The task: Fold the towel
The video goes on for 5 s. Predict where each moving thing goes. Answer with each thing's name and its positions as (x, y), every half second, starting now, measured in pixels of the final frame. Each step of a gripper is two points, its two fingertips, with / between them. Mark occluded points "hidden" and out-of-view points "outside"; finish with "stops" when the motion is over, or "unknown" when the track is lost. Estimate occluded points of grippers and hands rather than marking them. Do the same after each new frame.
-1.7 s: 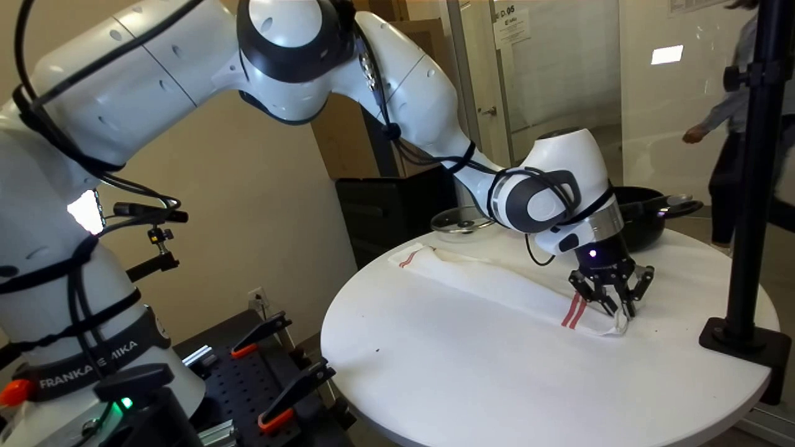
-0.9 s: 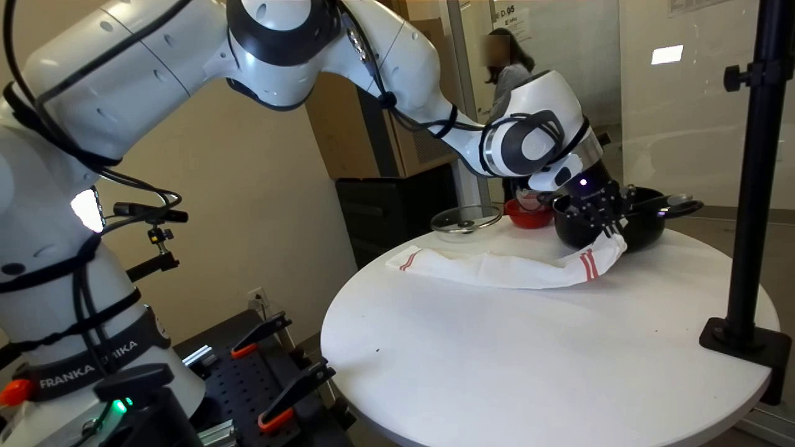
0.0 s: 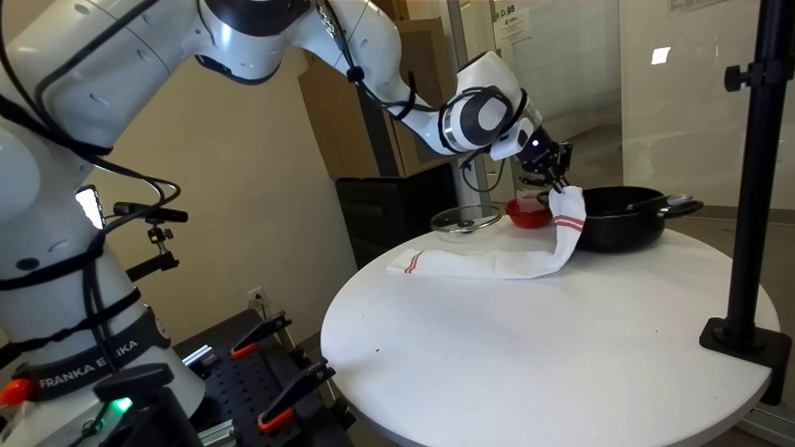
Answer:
white towel with red stripes: (503, 253) (488, 247) (473, 248) (459, 249) (444, 251) (438, 254) stops
gripper: (563, 191)/(565, 189) (516, 174)/(518, 173) (471, 176)/(472, 175) (425, 208)/(426, 206) (396, 213)/(397, 212) (387, 236)/(395, 221) (402, 246)/(415, 221) (449, 244)/(466, 216) (504, 232)/(531, 205) (500, 246)/(530, 226) (477, 243)/(499, 225)

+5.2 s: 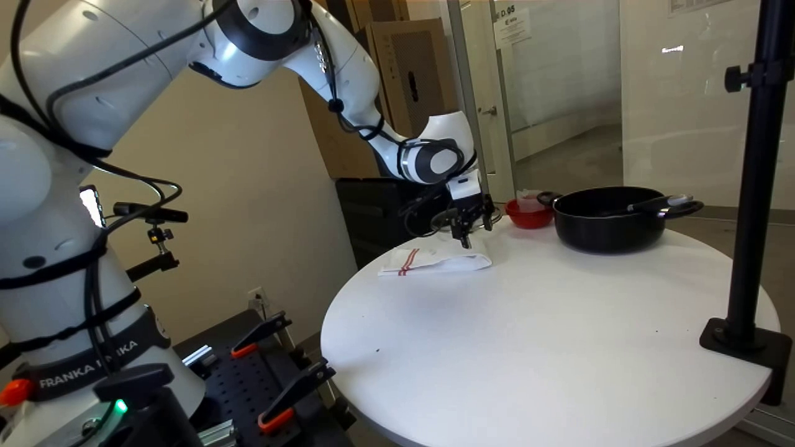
gripper: (468, 247)/(487, 230) (469, 257)/(478, 241) (489, 262)/(487, 248) (509, 263)/(510, 245) (492, 275)/(489, 261) (492, 272)/(487, 259) (496, 267)/(484, 255) (504, 240)/(489, 229) (494, 253)/(477, 243) (497, 262)/(477, 251) (494, 271)/(485, 264)

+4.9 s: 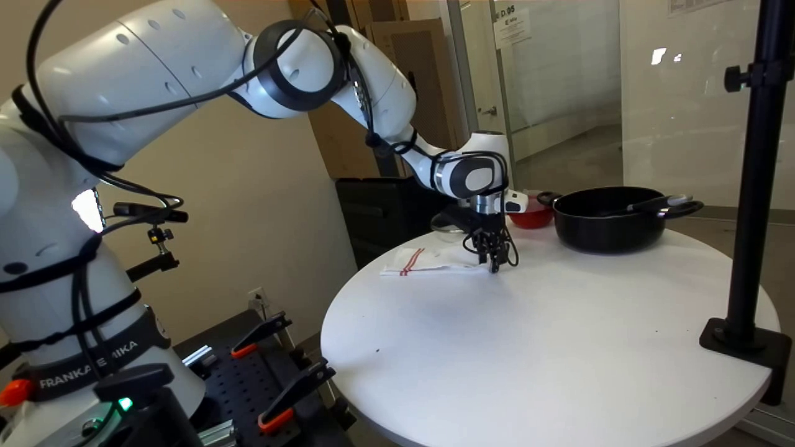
white towel with red stripes: (440, 255) (444, 257) (453, 256) (463, 255) (443, 261) (428, 265) (419, 267) (408, 271) (402, 273) stops
gripper: (494, 273)/(483, 264) (495, 254)/(494, 253) (509, 202)/(508, 201) (476, 228)/(475, 227) (439, 269)/(437, 268) (426, 270)/(425, 270) (415, 252)/(413, 252) (400, 254)/(398, 254) (386, 273)/(376, 271) (402, 268)/(382, 260) (466, 229)/(448, 217)

